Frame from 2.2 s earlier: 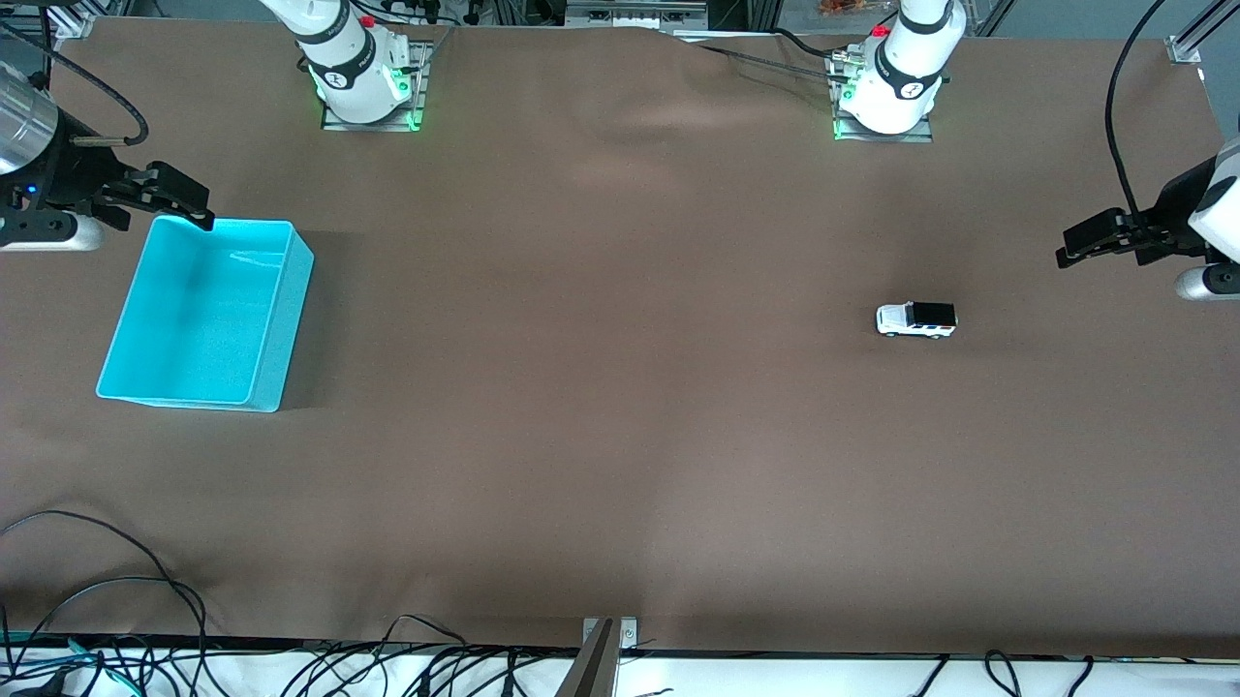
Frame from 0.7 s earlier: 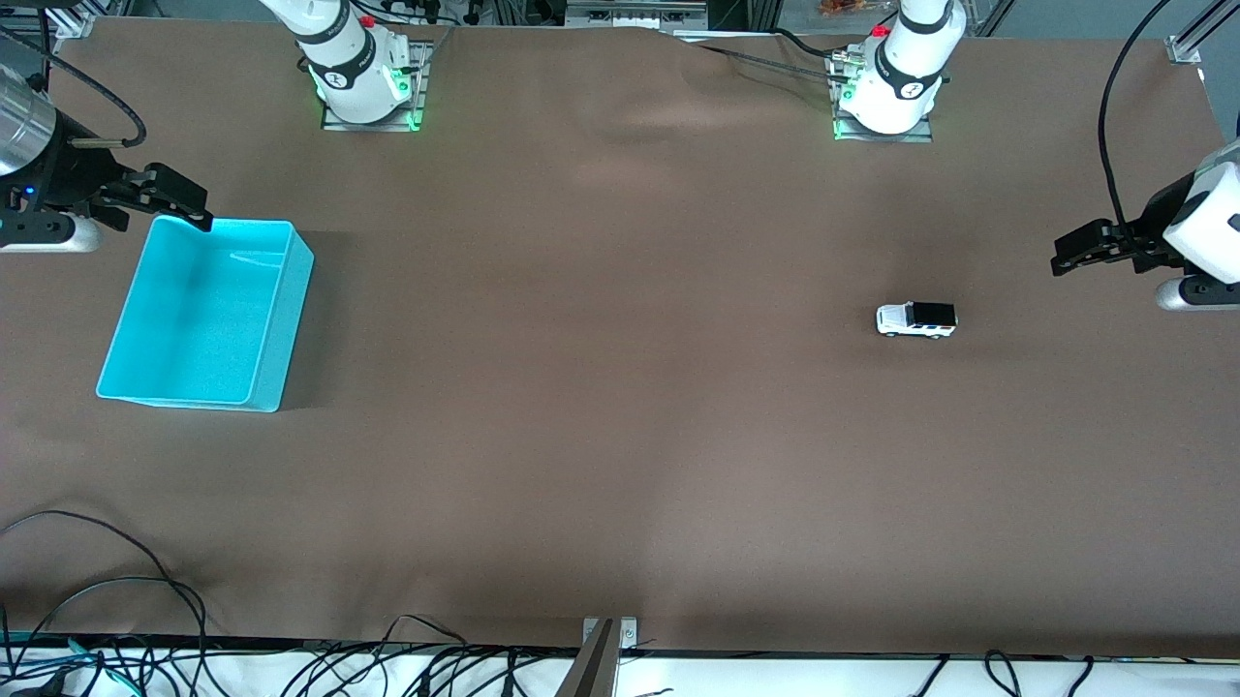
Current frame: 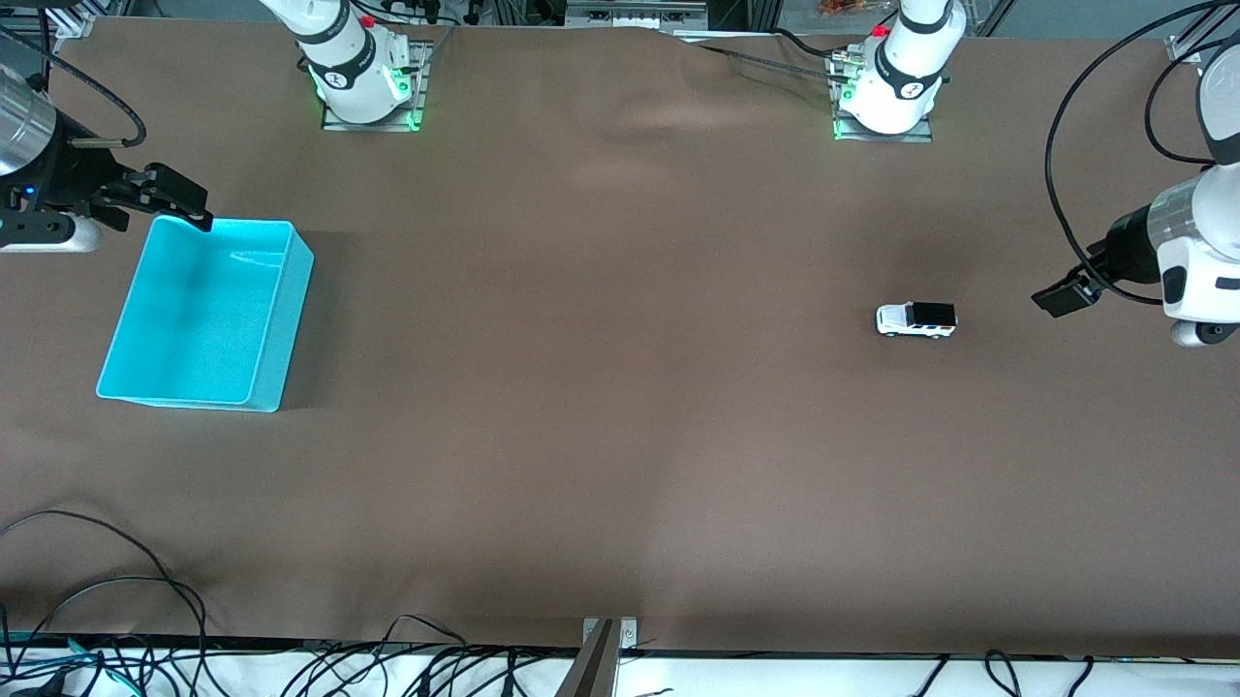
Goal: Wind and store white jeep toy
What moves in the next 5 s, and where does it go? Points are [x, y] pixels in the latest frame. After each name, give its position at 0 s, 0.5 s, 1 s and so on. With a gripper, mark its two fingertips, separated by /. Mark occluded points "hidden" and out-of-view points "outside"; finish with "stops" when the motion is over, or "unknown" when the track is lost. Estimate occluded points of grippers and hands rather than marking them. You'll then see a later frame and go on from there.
white toy jeep: [916, 319] [916, 319] [916, 319] [916, 319] [916, 319] [915, 318] [897, 318] [887, 318] [896, 318] [929, 322] [957, 324]
right gripper: [1048, 316]/[1033, 298] [1026, 335]/[1005, 315] [997, 349]/[976, 331] [968, 346]/[953, 325] [946, 346]/[936, 316] [934, 340]/[929, 311] [915, 335]/[912, 309] [904, 335]/[903, 308] [913, 335]/[911, 309] [946, 338]/[944, 312] [975, 342]/[973, 314]

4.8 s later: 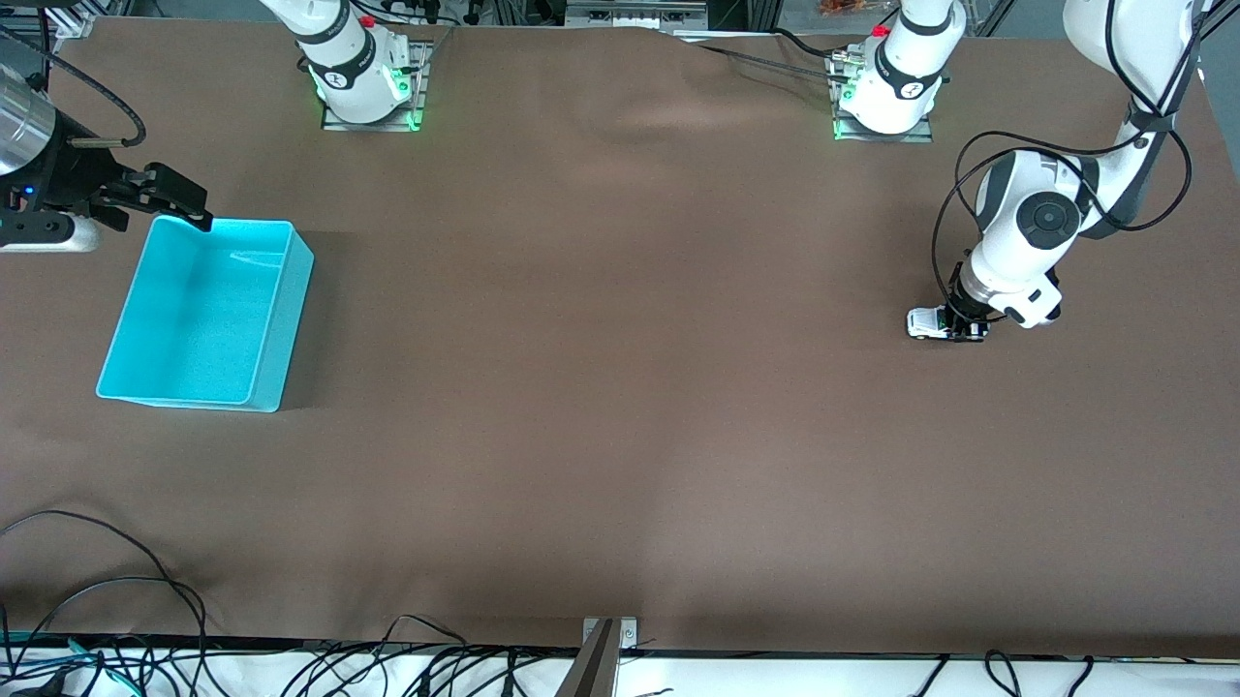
white toy jeep: [947, 323] [973, 325] [995, 327] [989, 325] [945, 322] [900, 320] [820, 316] [710, 314] [590, 312] [484, 309] [401, 308]
right gripper: [965, 341]/[963, 314] [992, 343]/[990, 316] [1014, 347]/[1010, 318] [1018, 357]/[1011, 323] [1062, 358]/[1048, 333] [1105, 360]/[1085, 343] [1158, 356]/[1133, 341] [1186, 339]/[1162, 325] [1167, 322]/[1161, 306] [1147, 308]/[1152, 285] [1135, 300]/[1146, 275]

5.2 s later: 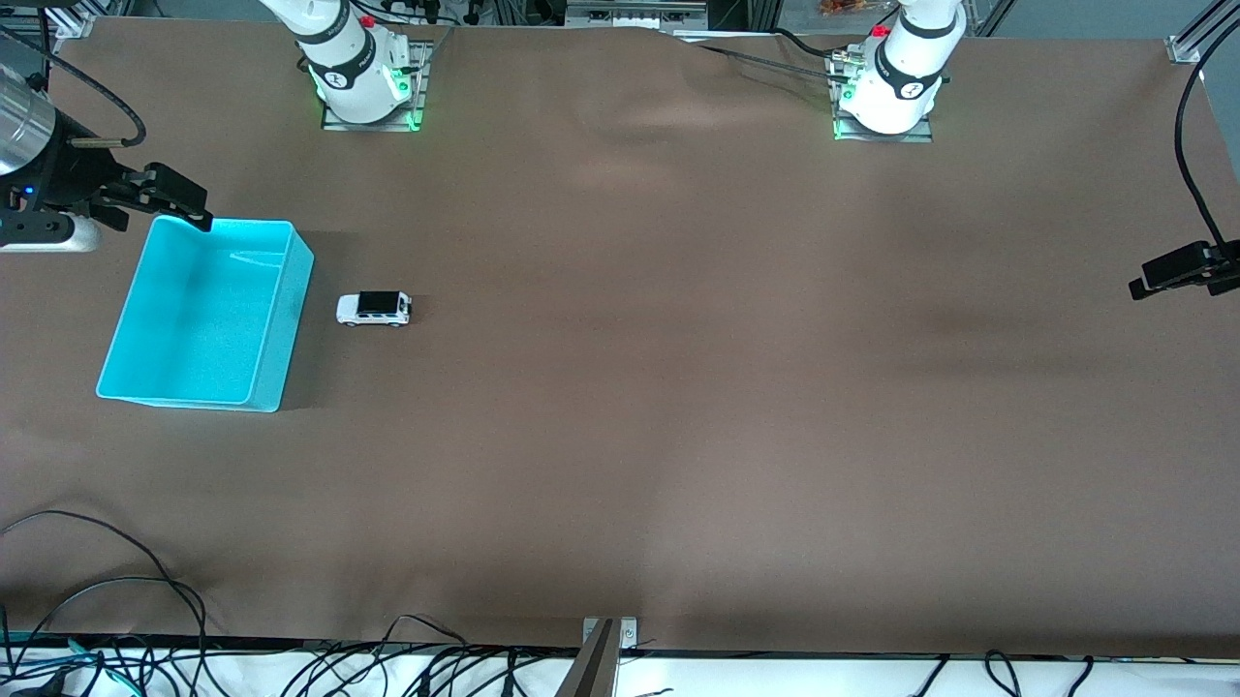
left gripper: [211, 228]/[205, 203] [211, 228]/[205, 203] [211, 228]/[205, 203] [212, 228]/[206, 203] [215, 228]/[209, 203] [213, 228]/[207, 203] [214, 229]/[208, 203] [224, 238]/[219, 212] [251, 259]/[250, 234] [296, 284]/[297, 262] [327, 288]/[331, 273]
right gripper: [1131, 298]/[1143, 273] [1130, 298]/[1142, 273] [1127, 298]/[1139, 273] [1109, 298]/[1120, 272] [1074, 296]/[1082, 269] [1075, 296]/[1084, 269] [1069, 295]/[1077, 268] [1060, 292]/[1068, 265] stops

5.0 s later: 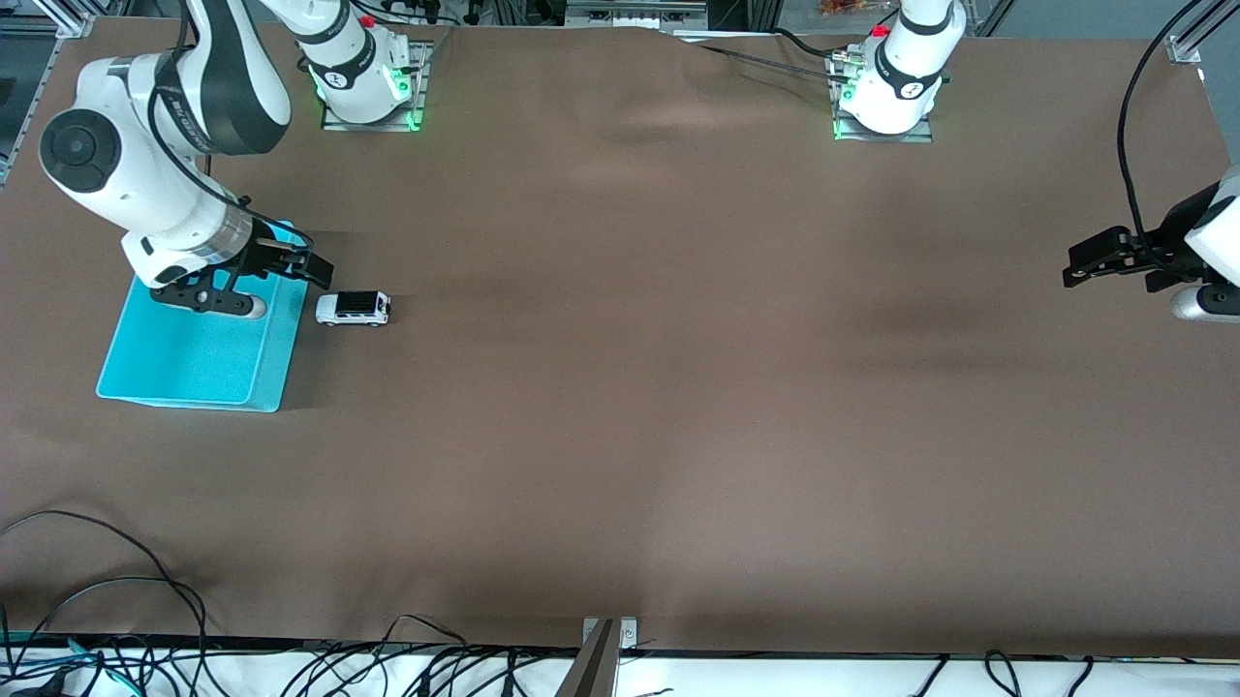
left gripper: [327, 288]/[331, 273] [336, 297]/[340, 283] [345, 306]/[349, 292] [353, 315]/[357, 300] [355, 323]/[359, 301] [355, 329]/[359, 301] [350, 334]/[357, 299] [344, 336]/[354, 298] [347, 332]/[353, 300] [350, 328]/[351, 302] [343, 322]/[341, 298]

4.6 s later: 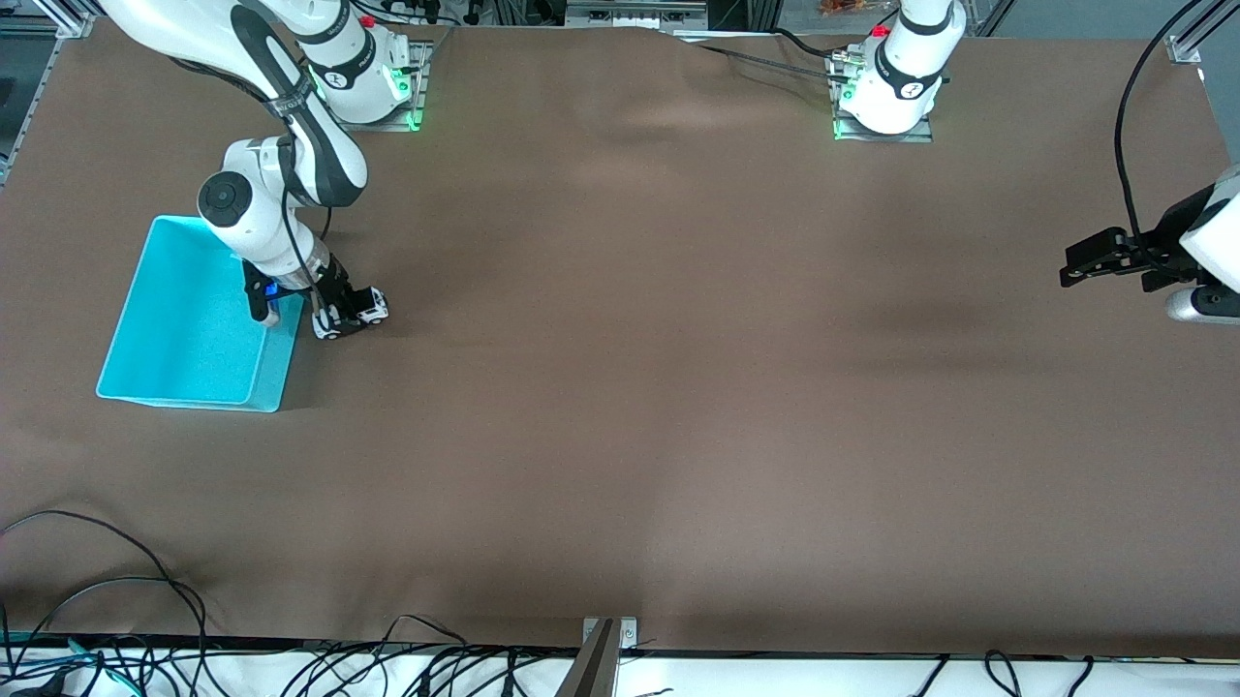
white toy jeep: [351, 314] [332, 310] [305, 306] [236, 298] [206, 291] [220, 297] stops
left gripper: [351, 327]/[351, 302] [341, 321]/[338, 297] [321, 313]/[314, 290] [257, 301]/[241, 280] [224, 295]/[208, 277] [235, 300]/[219, 285] [239, 303]/[222, 285] [238, 301]/[220, 282] [229, 290]/[216, 276] [230, 285]/[219, 273] [208, 271]/[202, 257]

